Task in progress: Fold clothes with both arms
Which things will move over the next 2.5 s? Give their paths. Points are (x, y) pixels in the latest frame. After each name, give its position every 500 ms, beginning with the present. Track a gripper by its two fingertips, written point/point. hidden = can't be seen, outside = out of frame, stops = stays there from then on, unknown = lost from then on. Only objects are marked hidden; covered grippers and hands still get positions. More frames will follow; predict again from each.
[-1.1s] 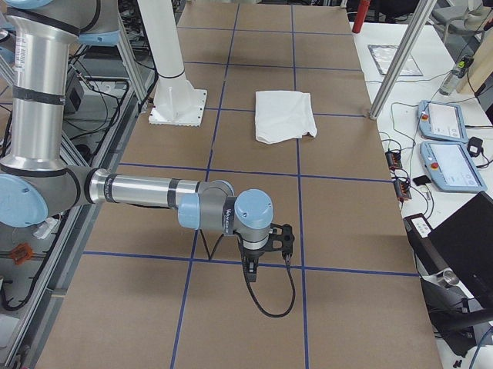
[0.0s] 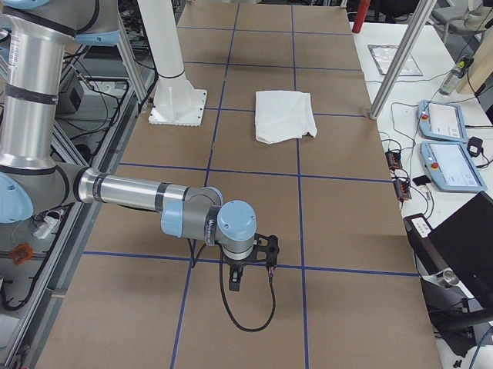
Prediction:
robot's right gripper: (240, 254)/(237, 283) (243, 252)/(240, 281) (244, 250)/(241, 279) (243, 250)/(240, 278) (246, 243)/(244, 271) (241, 245)/(238, 274)

